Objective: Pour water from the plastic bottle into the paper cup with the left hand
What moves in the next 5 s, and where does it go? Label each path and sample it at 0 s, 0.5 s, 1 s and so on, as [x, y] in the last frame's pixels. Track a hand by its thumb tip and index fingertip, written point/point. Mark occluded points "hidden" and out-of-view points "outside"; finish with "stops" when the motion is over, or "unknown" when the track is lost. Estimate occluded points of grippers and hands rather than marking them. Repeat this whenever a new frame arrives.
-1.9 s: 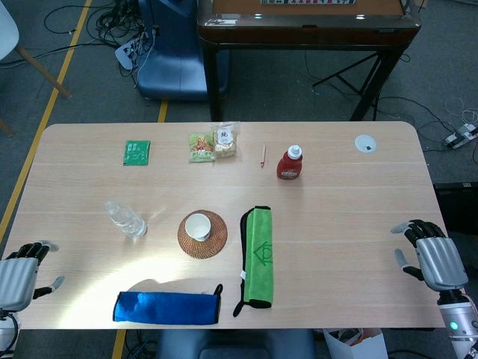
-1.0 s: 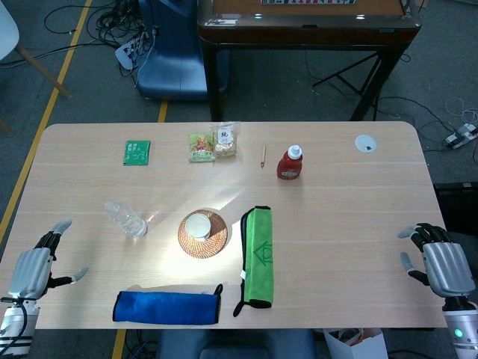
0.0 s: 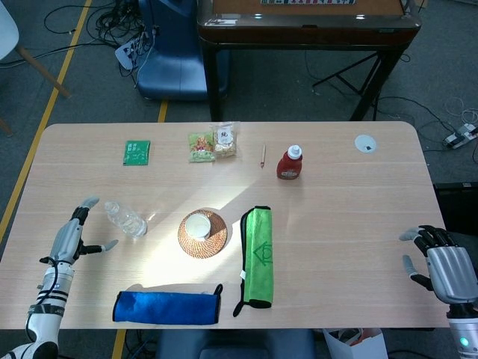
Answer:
clear plastic bottle: [127, 221] [127, 221] [127, 220] [130, 219] [131, 219] [132, 222] [133, 221] [136, 219] [141, 222] [147, 223] [149, 222]
left robot hand: [117, 241]/[99, 198] [128, 239]/[112, 197] [135, 235]/[118, 196] [140, 232]/[123, 193] [142, 231]/[127, 197] [144, 232]/[131, 207] [146, 228]/[133, 208] [149, 227]/[138, 206] [149, 231]/[143, 209] [147, 232]/[147, 210] [143, 230]/[151, 210]
right robot hand: [406, 256]/[400, 239] [406, 256]/[400, 239] [407, 256]/[402, 238] [410, 255]/[404, 237] [410, 255]/[404, 237] [410, 254]/[405, 237] [410, 254]/[405, 237] [410, 255]/[404, 237] [411, 255]/[405, 237] [413, 255]/[407, 237] [414, 254]/[409, 236]

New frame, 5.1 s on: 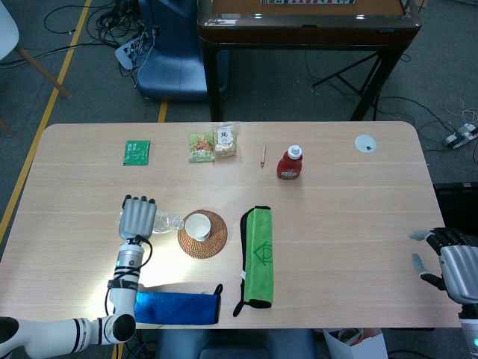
clear plastic bottle: [149, 221] [146, 219] [144, 216] [140, 214] [143, 214] [145, 215] [146, 215] [146, 213] stops
left robot hand: [143, 230]/[152, 209] [139, 228]/[150, 208] [138, 226]/[151, 205] [134, 224]/[147, 203] [137, 224]/[151, 203] stops

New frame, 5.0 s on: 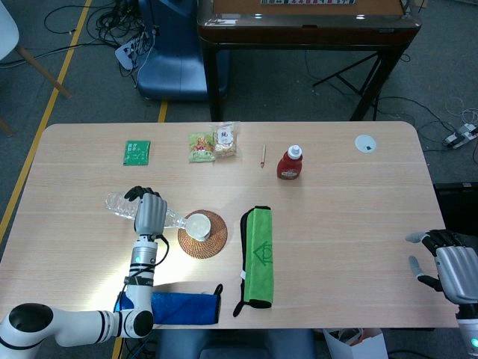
clear plastic bottle: [143, 211] [143, 215] [146, 222] [144, 218] [140, 215] [136, 216] [132, 219] [129, 219] stops
left robot hand: [137, 221]/[153, 202] [138, 224]/[152, 204] [144, 231]/[151, 209] [149, 228]/[144, 206] [151, 224]/[138, 203] [148, 223]/[132, 204] [145, 225]/[128, 207] [142, 227]/[122, 202] [140, 231]/[122, 199] [131, 239]/[113, 200] [113, 248]/[98, 204]

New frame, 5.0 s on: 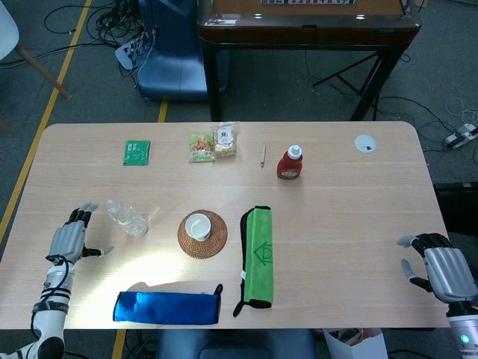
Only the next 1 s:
left robot hand: [113, 248]/[98, 204] [98, 272]/[96, 242] [85, 286]/[82, 259]

